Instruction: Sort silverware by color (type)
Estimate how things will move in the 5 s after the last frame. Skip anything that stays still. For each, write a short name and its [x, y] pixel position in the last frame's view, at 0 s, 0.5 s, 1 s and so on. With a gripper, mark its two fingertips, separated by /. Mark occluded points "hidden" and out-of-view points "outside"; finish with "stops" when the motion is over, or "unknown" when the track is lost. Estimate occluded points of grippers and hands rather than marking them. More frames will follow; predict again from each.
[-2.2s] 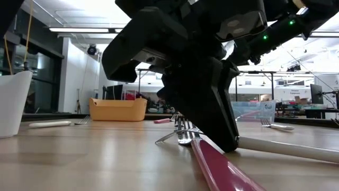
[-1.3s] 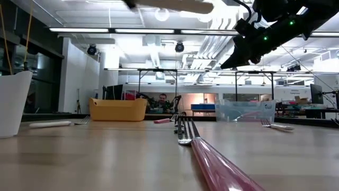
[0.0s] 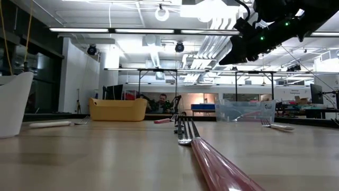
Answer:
teal-handled fork: [180, 128] [180, 128] [180, 128] [180, 128] [180, 128] [180, 128] [180, 128] [164, 121] [154, 100] [148, 93] [142, 89]
robot's left gripper: outside outside [83, 46]/[83, 46] [146, 69]/[146, 69] [159, 82]/[159, 82] [158, 85]/[158, 85] [158, 85]/[158, 85] [158, 87]/[158, 86] [151, 90]/[156, 89] [156, 83]/[161, 83] [156, 87]/[157, 87]
robot's right gripper: [220, 63]/[220, 63] [217, 57]/[217, 57] [217, 63]/[217, 63] [216, 79]/[218, 81] [194, 101]/[199, 107] [179, 114]/[183, 121] [177, 120]/[179, 123] [169, 105]/[169, 105] [167, 76]/[168, 76] [164, 68]/[165, 68] [164, 66]/[164, 66]

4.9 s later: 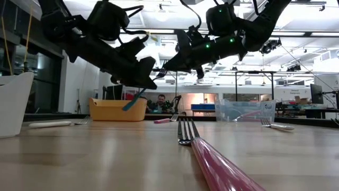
teal-handled fork: [144, 91] [135, 83] [128, 82] [123, 88] [117, 94] [112, 100] [113, 101] hidden hidden hidden hidden
robot's left gripper: [156, 87]/[157, 87] [148, 79]/[148, 79] [136, 78]/[136, 78] [127, 79]/[127, 79] [123, 98]/[123, 98] [122, 105]/[122, 105] [124, 104]/[124, 104] [122, 105]/[122, 105] [118, 103]/[119, 103] [138, 81]/[138, 81] [151, 73]/[151, 73]
robot's right gripper: [164, 66]/[164, 66] [164, 67]/[167, 70] [167, 72]/[171, 76] [167, 74]/[171, 76] [167, 74]/[170, 76] [167, 74]/[170, 76] [167, 74]/[170, 76] [166, 73]/[170, 76] [166, 74]/[170, 76] [182, 72]/[183, 73] [228, 94]/[229, 94]

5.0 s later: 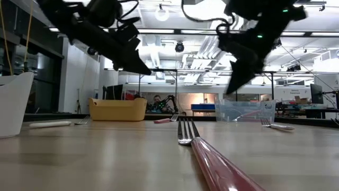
white-handled fork: [277, 126] [277, 126] [269, 126] stops
white-handled fork: [58, 124] [58, 124] [58, 124] [58, 124] [58, 124] [58, 124] [57, 124] [42, 90] [23, 49] [7, 23] [2, 61]
robot's left gripper: [151, 73]/[151, 73] [150, 70]/[150, 70] [151, 69]/[151, 69] [118, 94]/[118, 94] [76, 106]/[79, 106] [71, 120]/[75, 121] [67, 127]/[70, 129] [69, 120]/[69, 120] [71, 75]/[71, 75] outside outside
robot's right gripper: [228, 94]/[229, 94] [277, 119]/[281, 118] [268, 123]/[275, 122] [244, 112]/[249, 110] [200, 87]/[201, 88] [190, 70]/[190, 70] stops

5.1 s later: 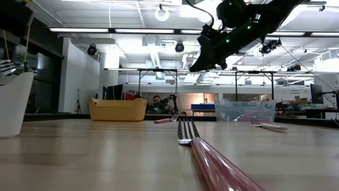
pink-handled fork: [216, 163] [216, 163] [216, 163] [216, 163] [216, 163] [216, 163] [216, 163] [202, 163] [210, 128] [210, 99] [216, 93]
robot's left gripper: outside outside [64, 38]/[64, 37] [113, 56]/[113, 56] [153, 86]/[153, 78] [178, 126]/[179, 114] [193, 134]/[194, 123] [180, 137]/[180, 137] [188, 75]/[188, 75] [186, 54]/[186, 54] [188, 52]/[188, 52]
robot's right gripper: [190, 70]/[190, 70] [197, 71]/[197, 71] [241, 76]/[243, 78] [284, 81]/[284, 85] [272, 71]/[271, 76] [269, 71]/[269, 75] [269, 70]/[268, 75] [268, 70]/[267, 74] [247, 71]/[247, 78] [206, 71]/[208, 84] [188, 82]/[189, 89]

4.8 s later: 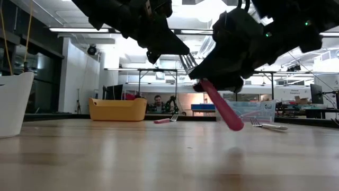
pink-handled fork: [214, 95] [219, 89] [231, 81] [248, 87] [249, 102] [250, 111] [251, 115] stops
robot's left gripper: [188, 52]/[188, 52] [185, 54]/[185, 53] [162, 46]/[163, 42] [147, 54]/[147, 50] stops
robot's right gripper: [190, 77]/[193, 89] [192, 88]/[192, 89] [218, 80]/[218, 80] [236, 88]/[236, 87] [237, 106]/[237, 106] [240, 104]/[241, 101] [223, 96]/[223, 96] [234, 74]/[234, 74] [300, 87]/[301, 89] outside outside

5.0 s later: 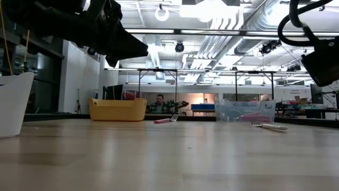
teal-handled fork: hidden [329, 129] [229, 77] [186, 44] [181, 33] [179, 32] [179, 32] [165, 33] [130, 56] [121, 75] [119, 92]
robot's left gripper: [148, 53]/[148, 49] [149, 60]/[150, 56] [159, 62]/[160, 58] [171, 43]/[176, 36] [178, 32]/[183, 23] [181, 31]/[185, 25] [183, 27]/[183, 26] [174, 33]/[174, 33] [130, 55]/[130, 55] [121, 88]/[121, 88] [117, 100]/[117, 100]
robot's right gripper: outside outside [216, 67]/[216, 67] [181, 33]/[181, 33] [178, 19]/[178, 19] [176, 14]/[177, 14] [176, 12]/[176, 13] [178, 15]/[182, 20] [183, 12]/[187, 16] [184, 19]/[188, 23] [184, 20]/[188, 24]

